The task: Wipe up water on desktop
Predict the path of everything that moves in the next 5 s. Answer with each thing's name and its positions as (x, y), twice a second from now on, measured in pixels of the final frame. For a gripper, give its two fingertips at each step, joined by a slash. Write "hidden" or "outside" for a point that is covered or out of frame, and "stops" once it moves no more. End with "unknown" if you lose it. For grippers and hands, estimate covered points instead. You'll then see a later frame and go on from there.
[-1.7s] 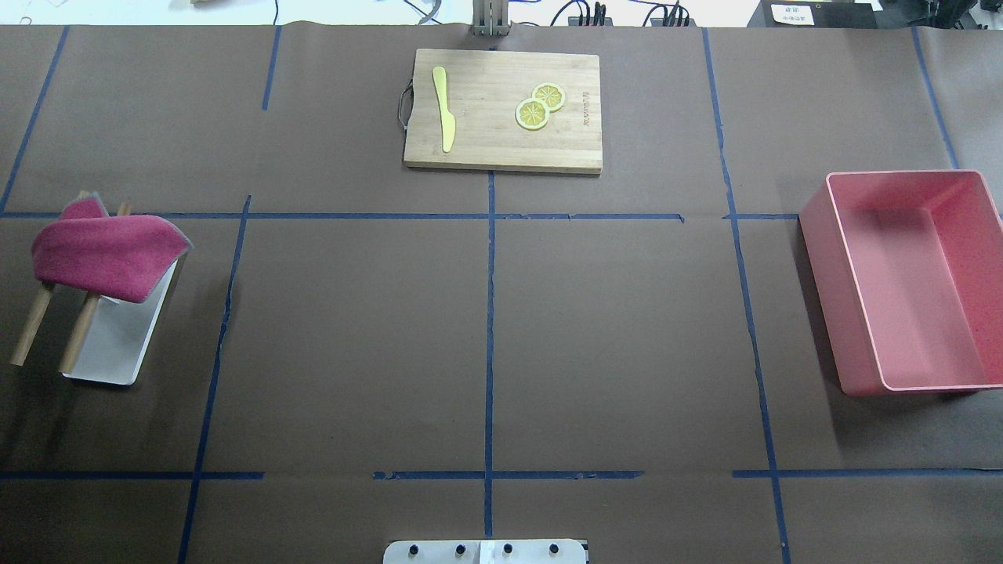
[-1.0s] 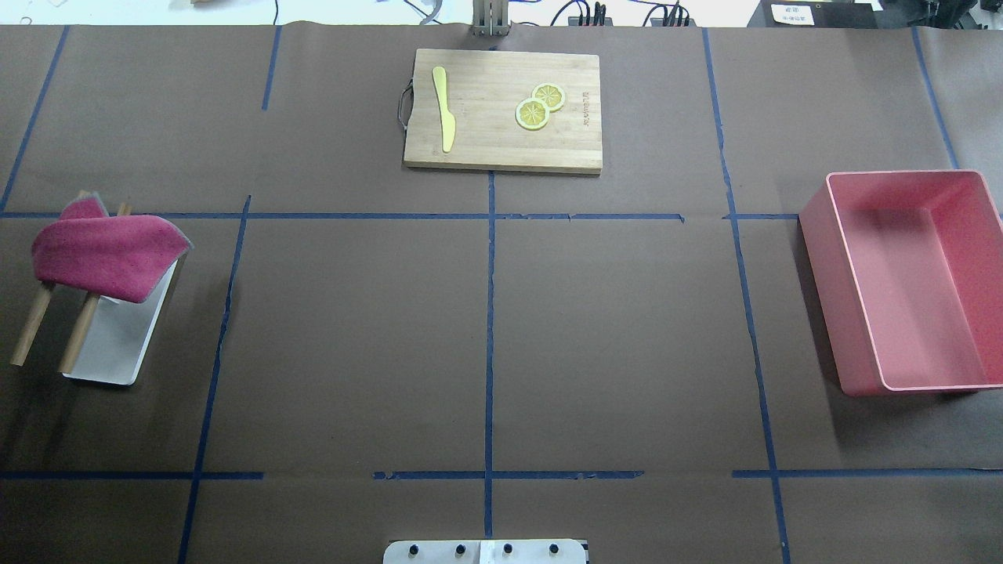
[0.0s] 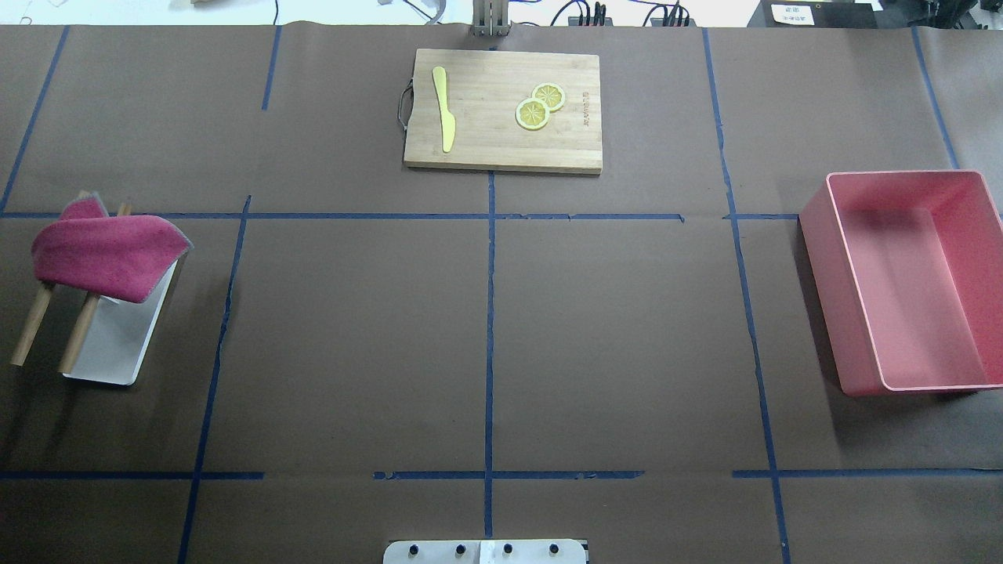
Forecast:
pink cloth: (107, 251) (107, 251) (107, 251) (108, 251) (117, 238) (163, 210) (292, 215) (398, 234) (439, 237) (461, 253) (481, 270)
robot's left gripper: outside outside/(29, 230) (16, 253)/(81, 253) (31, 254)/(79, 255) (53, 246)/(55, 246) (106, 207)/(109, 207) (263, 213)/(266, 212) (390, 230)/(392, 229) (432, 225)/(434, 223) (458, 239)/(459, 237) (481, 256)/(482, 254)
robot's right gripper: outside outside outside outside outside (927, 211)/(978, 197) (795, 221)/(845, 212) (648, 235)/(701, 228) (556, 256)/(615, 246) (497, 285)/(558, 261) (492, 308)/(550, 273)

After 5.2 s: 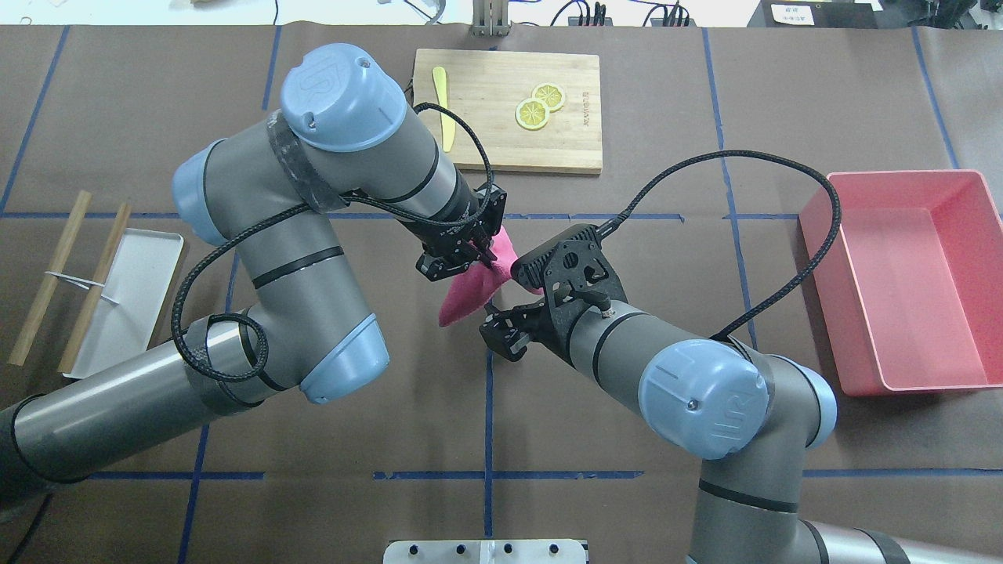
pink cloth: (481, 274) (490, 292) (497, 296) (496, 300) (501, 303) (533, 314) (604, 331) (675, 352) (615, 356) (567, 356) (665, 360)
robot's left gripper: (486, 262)/(487, 260) (501, 279)/(503, 277) (508, 280)/(510, 278) (508, 280)/(510, 278) (503, 282)/(516, 268) (441, 228)/(482, 182) (392, 195)/(434, 152) (340, 168)/(386, 132) (254, 117)/(303, 86) (112, 119)/(169, 100) outside/(57, 115)
robot's right gripper: (493, 310)/(550, 273) (492, 319)/(548, 281) (490, 325)/(541, 291) (501, 316)/(520, 303) (514, 309)/(517, 307) (547, 323)/(550, 323) (638, 330)/(641, 330) (702, 342)/(705, 342) (585, 336)/(587, 337) (560, 335)/(563, 335) (706, 341)/(709, 341)

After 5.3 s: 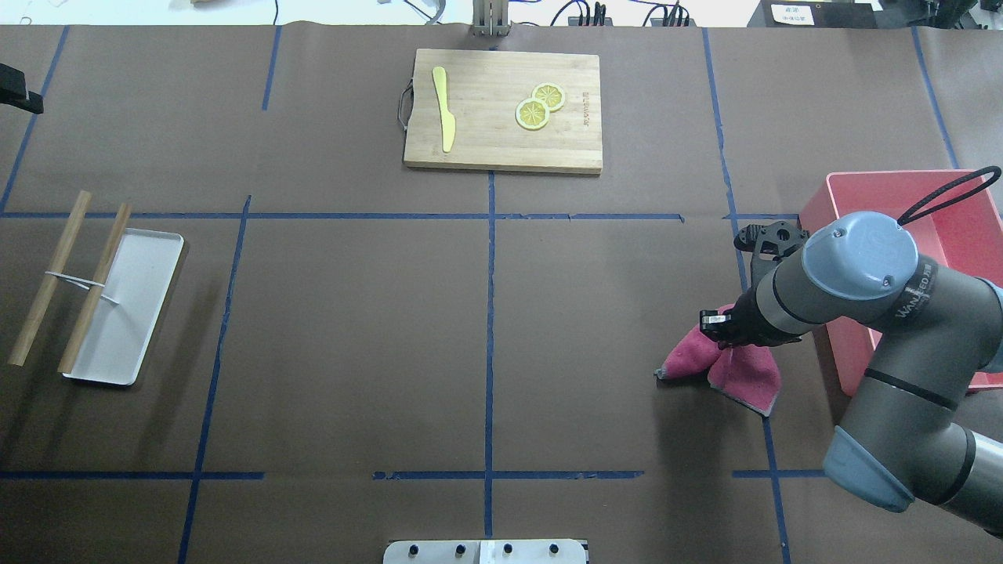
pink cloth: (726, 362) (652, 365) (585, 366) (660, 317) (736, 268) (864, 254) (950, 259) (930, 281) (907, 293) stops
robot's left gripper: outside/(19, 103) outside outside outside outside outside outside outside outside outside outside
robot's right gripper: (709, 343)/(712, 344) (581, 351)/(584, 351) (582, 344)/(585, 345) (687, 325)/(690, 325) (791, 239)/(794, 240) (956, 231)/(960, 231) (984, 253)/(987, 253) (964, 255)/(993, 255) (986, 229)/outside outside outside

